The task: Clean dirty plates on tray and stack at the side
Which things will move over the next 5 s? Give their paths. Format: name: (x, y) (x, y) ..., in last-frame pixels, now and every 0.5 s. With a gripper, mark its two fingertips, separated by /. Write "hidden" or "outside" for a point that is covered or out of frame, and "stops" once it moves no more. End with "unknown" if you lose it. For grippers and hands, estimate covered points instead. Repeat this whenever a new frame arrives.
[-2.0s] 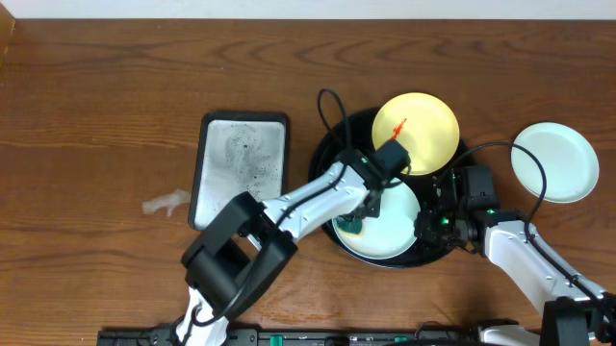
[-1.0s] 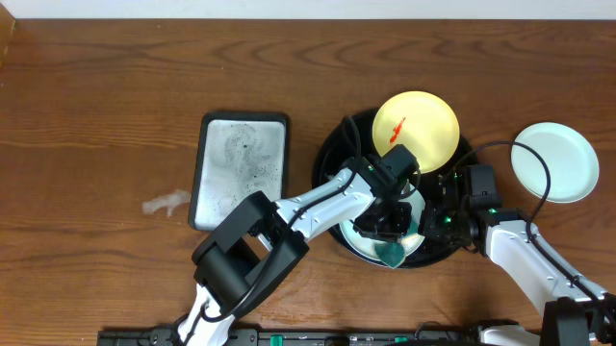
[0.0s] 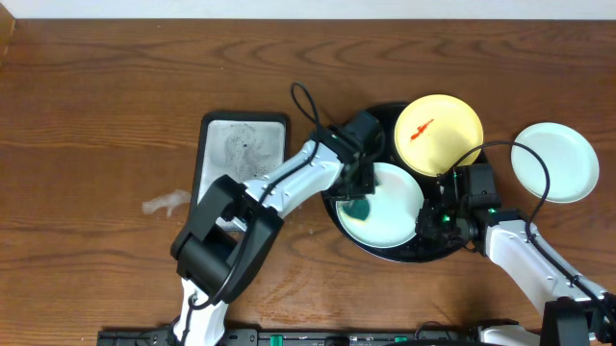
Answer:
green and yellow sponge: (357, 203) (397, 217) (369, 225) (333, 197) (259, 173) (231, 202) stops
pale green plate: (380, 206) (384, 211) (383, 210) (381, 207) (388, 210) (395, 204) (401, 191) (398, 185) (395, 178) stops
yellow plate: (439, 136) (430, 132) (431, 133) (436, 135) (426, 132) stops
robot's left gripper: (361, 193)/(363, 193) (401, 208)/(403, 208) (365, 215)/(367, 215) (336, 185)/(338, 185) (247, 151)/(249, 150) (223, 180)/(243, 174) (212, 175)/(248, 164) stops
robot's right gripper: (419, 222)/(419, 222) (425, 220)/(425, 220) (424, 221)/(424, 221) (421, 221)/(421, 221) (433, 207)/(433, 207) (438, 194)/(438, 194) (440, 176)/(440, 176) (426, 173)/(426, 173) stops

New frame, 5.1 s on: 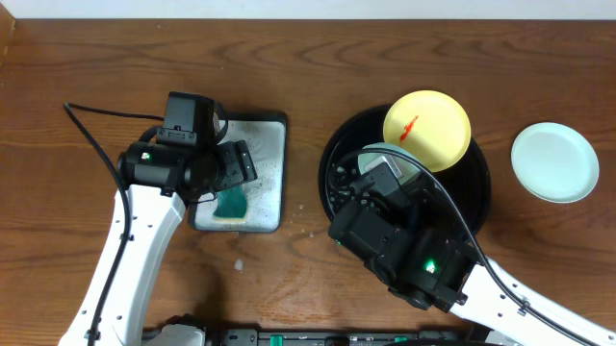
pale green plate: (395, 177) (395, 177) (395, 176) (396, 176) (398, 171) (398, 169) (397, 170) (418, 161) (475, 146) (541, 149) (554, 161)
robot's right gripper: (425, 172)/(425, 172) (425, 172)/(425, 172) (425, 172)/(425, 172) (425, 172)/(425, 172) (426, 164)/(426, 164) (421, 164)/(421, 164) (421, 165)/(421, 165) (431, 162)/(431, 162) (523, 149)/(523, 149) (605, 187)/(606, 188) (526, 123)/(543, 135)

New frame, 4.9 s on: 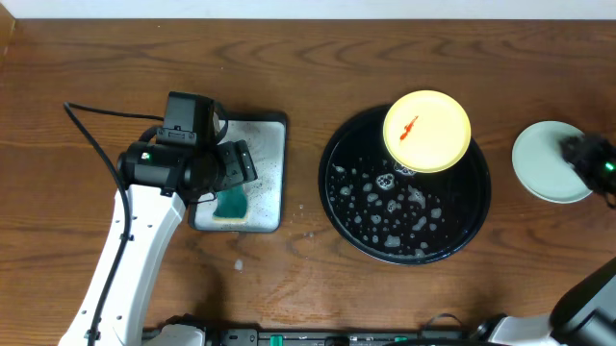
green and yellow sponge: (231, 202) (231, 202) (231, 202) (231, 202) (231, 202) (231, 202) (233, 203) (237, 206) (243, 210) (262, 183) (304, 178)
yellow plate: (426, 132) (426, 132) (420, 139) (402, 179) (395, 194) stops
robot's left gripper: (210, 176)/(250, 164) (210, 176)/(250, 164) (210, 176)/(250, 164) (210, 176)/(250, 164) (210, 176)/(250, 164) (205, 178)/(244, 166) (227, 191)/(235, 189) (227, 189)/(249, 185) (242, 199)/(244, 199) (248, 179)/(250, 178) (349, 169)/(352, 169)
robot's right gripper: (556, 134)/(571, 150) (448, 134)/(479, 136) (460, 148)/(460, 148) (451, 177)/(451, 177) (429, 195)/(442, 199) (433, 155)/(452, 153) (432, 169)/(448, 168) (433, 169)/(446, 168) (432, 171)/(446, 169) (441, 180)/(453, 182) (432, 201)/(432, 201)

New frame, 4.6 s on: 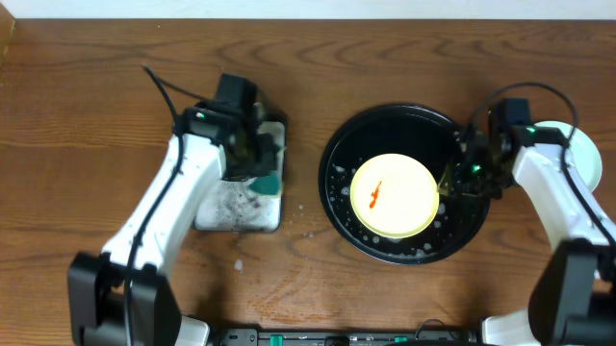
green and yellow sponge: (266, 178) (314, 178) (362, 179) (374, 177) (390, 201) (371, 205) (377, 210) (390, 218) (371, 206) (397, 197) (404, 215)
robot's left gripper: (263, 167)/(265, 166) (361, 171)/(363, 171) (370, 173)/(372, 173) (373, 170)/(375, 170) (392, 202)/(394, 202) (359, 197)/(361, 197) (389, 187)/(391, 187) (403, 214)/(405, 214) (352, 192)/(354, 193) (402, 186)/(404, 186) (407, 216)/(409, 216)
robot's right gripper: (439, 187)/(452, 190) (430, 202)/(433, 202) (438, 187)/(453, 189) (436, 207)/(438, 207) (434, 205)/(434, 205) (431, 209)/(431, 209) stops

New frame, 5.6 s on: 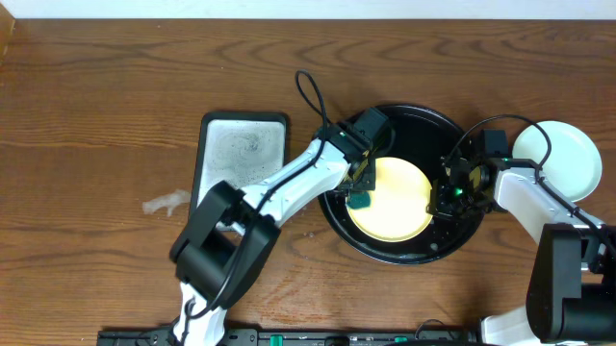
green and yellow sponge: (359, 194) (309, 174) (242, 197) (242, 202) stops
yellow plate: (390, 200) (392, 201) (391, 200) (389, 200) (388, 200) (402, 184) (406, 168) (404, 166) (404, 164) stops
robot's left gripper: (351, 181)/(353, 181) (293, 151)/(296, 151) (232, 181)/(246, 177) (225, 170)/(258, 164) (217, 172)/(258, 165) stops
robot's right gripper: (430, 210)/(430, 210) (435, 204)/(435, 204) (444, 184)/(444, 184) (427, 198)/(439, 200) (427, 200)/(427, 200) (447, 170)/(447, 170) (444, 162)/(444, 162) (430, 163)/(430, 163) (426, 156)/(426, 156) stops

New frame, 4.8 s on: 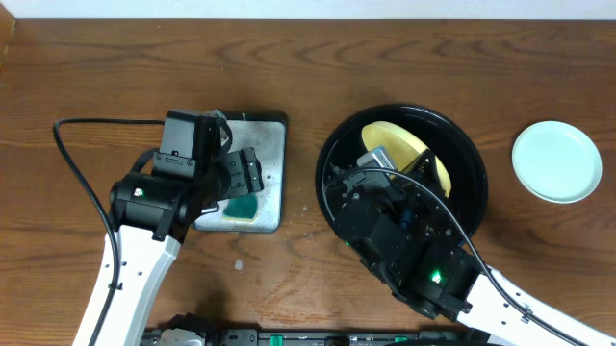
yellow plate: (406, 161) (406, 161) (407, 161) (407, 161) (403, 161) (401, 162) (400, 163) (408, 161) (462, 153) (563, 143) (556, 161)
robot's right gripper: (428, 153)/(428, 153) (428, 153)/(428, 153) (428, 153)/(428, 153) (428, 153)/(428, 153) (426, 153)/(426, 153) (422, 155)/(422, 155) (423, 159)/(423, 159) (444, 163)/(444, 163) (518, 155)/(518, 155) (594, 185)/(594, 185) (586, 121)/(600, 141)

